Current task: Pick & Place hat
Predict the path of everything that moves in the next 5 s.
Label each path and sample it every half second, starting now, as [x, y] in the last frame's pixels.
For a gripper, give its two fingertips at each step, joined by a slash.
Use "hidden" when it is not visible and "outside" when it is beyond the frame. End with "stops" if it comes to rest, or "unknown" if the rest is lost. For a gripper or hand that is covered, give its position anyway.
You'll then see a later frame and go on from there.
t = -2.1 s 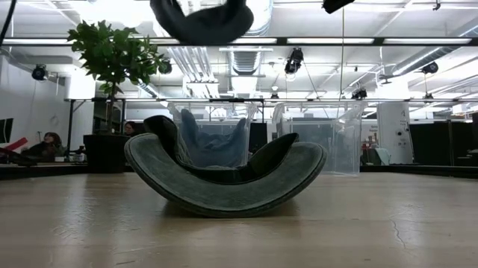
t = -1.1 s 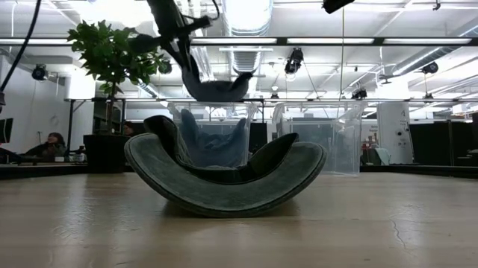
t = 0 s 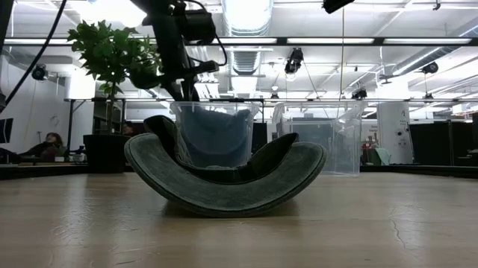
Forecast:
robot's left gripper: [184, 111]/[187, 111] [185, 97]/[189, 96] [190, 78]/[193, 77] [193, 96]/[196, 96] [194, 119]/[197, 119] [197, 129]/[199, 129] [209, 99]/[211, 99] [194, 44]/[196, 43] [143, 20]/[145, 17] [105, 56]/[107, 53] [109, 53]/[111, 49]
robot's right gripper: [327, 9]/[328, 12] [327, 9]/[328, 12] [326, 9]/[328, 12] [324, 7]/[326, 10] [324, 7]/[327, 11] [324, 7]/[327, 11] [326, 7]/[328, 12] [333, 6]/[334, 13] outside outside [308, 11]/[318, 40]

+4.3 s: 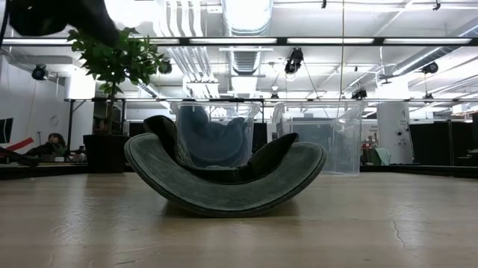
robot's left gripper: [115, 41]/[118, 38] [101, 63]/[103, 60] [117, 38]/[119, 34] [130, 55]/[133, 48] [153, 94]/[158, 89] [135, 107]/[141, 103] [135, 103]/[141, 99] [139, 102]/[145, 99] [134, 106]/[153, 95] [138, 125]/[164, 113] [136, 162]/[164, 152]
robot's right gripper: outside outside/[321, 27] [302, 7]/[307, 33] outside/[338, 8] outside/[365, 13] [388, 6]/[377, 27] [388, 1]/[377, 23] stops

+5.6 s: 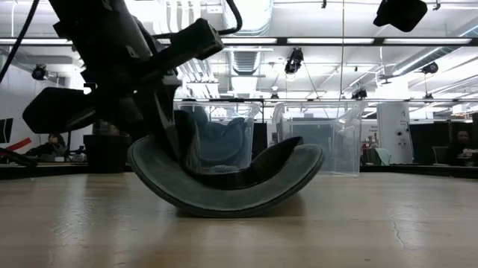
dark green cap: [223, 174] [228, 51] hidden hidden hidden hidden hidden hidden [258, 1] [253, 1] [240, 6]
robot's left gripper: [171, 162]/[172, 161] outside outside outside outside outside outside outside outside outside outside
robot's right gripper: [389, 1]/[377, 23] [391, 4]/[379, 25] [390, 3]/[378, 24] [390, 3]/[377, 24] [390, 3]/[377, 24] [390, 3]/[377, 24] [390, 3]/[377, 24] outside outside outside outside

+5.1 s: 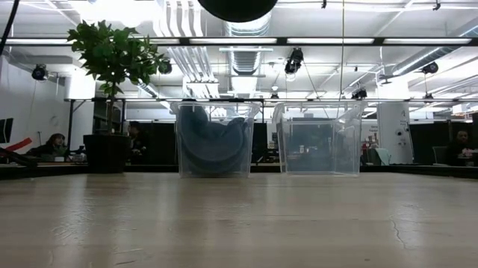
dark green cap: [238, 7] [253, 3] [268, 3] [292, 4] hidden hidden hidden [302, 74] [307, 84] [312, 102] [311, 119]
robot's left gripper: outside outside outside outside outside [160, 14]/[167, 16] [158, 18]/[165, 19] [155, 13]/[162, 13] [151, 20]/[157, 20] [149, 26]/[154, 26] [148, 27]/[154, 27]
robot's right gripper: outside outside outside outside outside outside outside [326, 53]/[327, 53] [331, 78]/[331, 78] [332, 95]/[333, 95] [328, 99]/[333, 102]

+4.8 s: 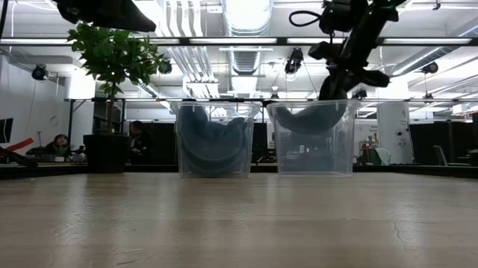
dark green cap: [311, 111] [312, 131] [313, 150] [313, 151] [314, 151] [314, 151] [314, 151] [314, 151] [314, 151] [314, 151] hidden
robot's left gripper: [148, 27]/[154, 26] [147, 28]/[153, 29] [147, 29]/[153, 30] [149, 28]/[155, 26] [166, 14]/[171, 6] [178, 6]/outside [182, 7]/outside stops
robot's right gripper: [330, 100]/[332, 101] [335, 95]/[343, 98] [342, 53]/[347, 59] outside outside outside outside outside outside outside [392, 84]/[393, 84]

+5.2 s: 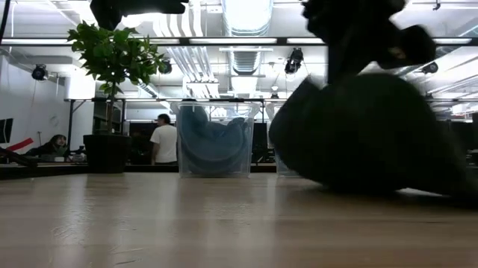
dark green cap: [367, 138] [365, 168] [363, 166] [363, 166] [363, 165] [369, 170] hidden hidden [323, 7] [319, 27] [314, 55]
robot's left gripper: [183, 7]/outside [184, 9]/[189, 1] [185, 10]/[189, 2] [185, 11]/[190, 2] [186, 13]/[191, 4] [187, 15]/[192, 6] [186, 16]/[191, 9] [186, 17]/[191, 10] [188, 20]/[193, 13] stops
robot's right gripper: [332, 83]/[338, 87] [329, 84]/[342, 94] [430, 88]/[442, 94] [411, 133]/[432, 146] [396, 162]/[414, 175] [382, 132]/[382, 132] outside outside outside [335, 31]/[335, 31] [337, 51]/[337, 52]

